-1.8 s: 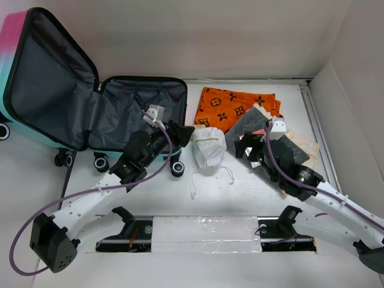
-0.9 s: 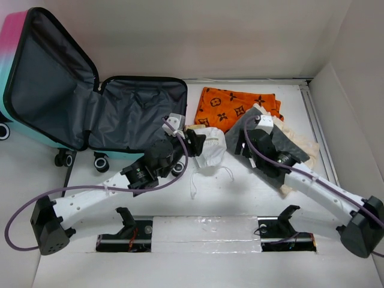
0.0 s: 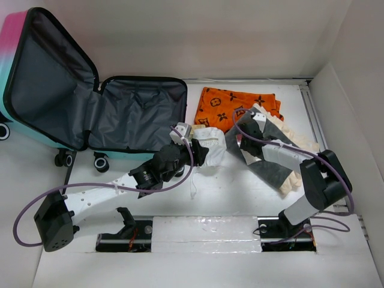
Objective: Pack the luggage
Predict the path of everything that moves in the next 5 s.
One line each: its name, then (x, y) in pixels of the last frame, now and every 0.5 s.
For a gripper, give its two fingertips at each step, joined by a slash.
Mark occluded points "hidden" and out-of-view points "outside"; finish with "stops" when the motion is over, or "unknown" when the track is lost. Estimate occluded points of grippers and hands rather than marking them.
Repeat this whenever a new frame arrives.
clear packet with red header: (251, 148) (248, 149) (240, 148) (240, 148) (209, 135) (150, 113) (128, 123) stops
white drawstring pouch: (209, 148) (209, 148) (209, 148) (209, 148) (209, 148) (209, 148) (209, 148) (207, 148) (208, 142) (196, 115) (154, 119)
robot's left gripper: (197, 145)/(208, 148) (198, 145)/(208, 148) (196, 145)/(206, 148) (196, 145)/(205, 148) (183, 132)/(192, 134) (162, 131)/(172, 130) (179, 137)/(189, 138) (182, 138)/(193, 138) (182, 137)/(192, 138) (169, 129)/(180, 129) (144, 127)/(153, 124)
robot's right gripper: (246, 143)/(252, 144) (239, 142)/(251, 145) (234, 148)/(240, 149) (237, 147)/(237, 147) (231, 137)/(231, 137) (161, 113)/(174, 111) (215, 150)/(231, 149) (206, 163)/(222, 161) (211, 152)/(211, 152) (208, 115)/(208, 115) (151, 103)/(163, 97)

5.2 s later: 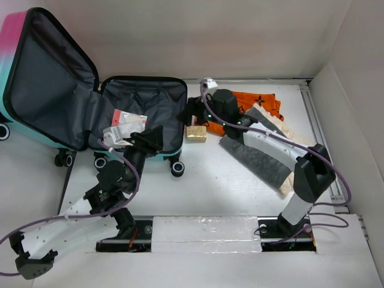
small gold box: (196, 133) (196, 133) (197, 138) (199, 153) (200, 158) (202, 158) (207, 156) (193, 125) (172, 117) stops
robot's left gripper: (151, 128)/(162, 125) (162, 130)/(174, 128) (165, 131)/(176, 129) (167, 131)/(178, 130) (167, 131)/(179, 130) (166, 132)/(177, 131) (165, 132)/(176, 131) (165, 132)/(176, 131) (176, 133)/(187, 133) (224, 146)/(231, 147) (222, 144)/(231, 144)
robot's right gripper: (178, 115)/(191, 112) (201, 122)/(201, 122) (194, 127)/(194, 127) (206, 142)/(206, 142) (195, 147)/(210, 138) (192, 162)/(204, 149) (194, 161)/(203, 153) (184, 124)/(194, 116) (188, 113)/(202, 108) (251, 124)/(253, 124) (244, 132)/(250, 131)

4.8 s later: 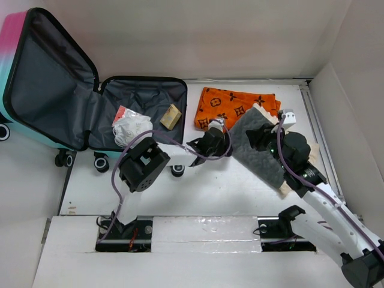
grey cloth with cream frill: (270, 149) (265, 152) (261, 156) (260, 157) (260, 157) (264, 157) (234, 120) (183, 104) (143, 106) (137, 107) (135, 108)
robot's left gripper: (220, 148)/(232, 149) (226, 146)/(228, 146) (206, 160)/(218, 161) (206, 154)/(222, 154) (218, 152)/(222, 153) (228, 144)/(230, 144) (233, 87)/(235, 88) (135, 70)/(137, 70) (100, 98)/(102, 97) (87, 104)/(93, 99) (122, 81)/(142, 71)
robot's right gripper: (247, 130)/(253, 130) (243, 132)/(248, 132) (239, 135)/(244, 134) (236, 136)/(242, 135) (236, 136)/(242, 135) (245, 125)/(251, 124) (262, 110)/(268, 108) (255, 109)/(262, 107) (251, 112)/(258, 111) (246, 116)/(254, 114) (242, 120)/(251, 118)

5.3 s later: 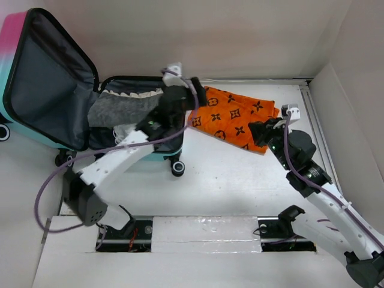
orange patterned towel: (233, 118) (236, 120) (240, 121) (248, 133) (248, 133) (248, 133) (250, 131) (226, 104) (161, 94) (136, 99) (134, 111)
robot's left gripper: (185, 92)/(204, 89) (211, 125)/(222, 123) (236, 132)/(240, 132) (240, 146)/(255, 147) (206, 155)/(220, 150) (211, 152)/(221, 148) (215, 147)/(217, 146) (200, 66)/(202, 66) (119, 74)/(121, 73) (94, 85)/(96, 83) (84, 128)/(90, 117)
robot's right gripper: (249, 122)/(249, 122) (258, 130)/(265, 130) (261, 130)/(267, 130) (262, 129)/(268, 129) (256, 131)/(262, 131) (252, 133)/(258, 132) (251, 133)/(257, 132) (248, 131)/(254, 130) (245, 132)/(251, 130) (248, 132)/(254, 131) (243, 135)/(250, 132)

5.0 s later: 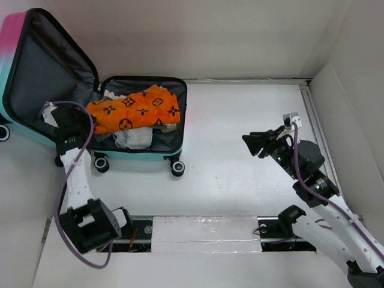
pink and teal suitcase: (88, 101) (88, 101) (88, 101) (88, 101) (99, 99) (127, 98) (136, 107) (137, 109) (137, 109) (147, 111) (180, 130)
orange patterned towel: (134, 111) (133, 111) (133, 111) (133, 111) (133, 111) (142, 107) hidden hidden hidden hidden hidden
robot's left gripper: (84, 128)/(90, 117) (70, 129)/(80, 114) (46, 142)/(55, 123) (23, 126)/(28, 115) (44, 111)/(46, 109) (125, 106)/(131, 106) (168, 109)/(179, 120) (133, 56)/(140, 55) (80, 85)/(82, 83) (97, 91)/(98, 89) (133, 115)/(134, 114)
robot's right gripper: (243, 135)/(250, 132) (235, 140)/(235, 140) (223, 155)/(228, 150) (221, 156)/(226, 151) (222, 152)/(228, 148) (218, 150)/(224, 147) (217, 140)/(224, 137) (220, 137)/(220, 137) (216, 140)/(216, 140) (209, 137)/(209, 137) (238, 117)/(238, 117)

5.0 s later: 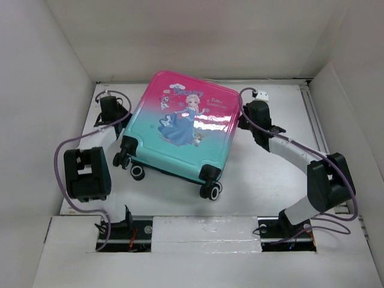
pink and teal suitcase: (181, 130) (186, 126) (193, 126) (192, 125) (185, 120) (185, 118) (188, 118) (188, 118) (185, 115) (181, 114) (180, 116)
robot's left gripper: (134, 117)/(135, 116) (137, 143)/(139, 142) (121, 116)/(129, 108) (123, 77)/(129, 69) (131, 115)/(133, 111) (142, 144)/(144, 142) (128, 125)/(139, 112) (109, 106)/(114, 90) (126, 110)/(132, 98) (114, 123)/(118, 109) (176, 104)/(186, 103)
robot's right gripper: (239, 118)/(239, 118) (222, 83)/(222, 83) (240, 86)/(240, 86) (252, 141)/(252, 141) (230, 119)/(230, 119) (215, 73)/(215, 73) (233, 98)/(234, 98) (235, 141)/(235, 141) (231, 129)/(231, 129) (232, 119)/(232, 119) (233, 147)/(237, 147)

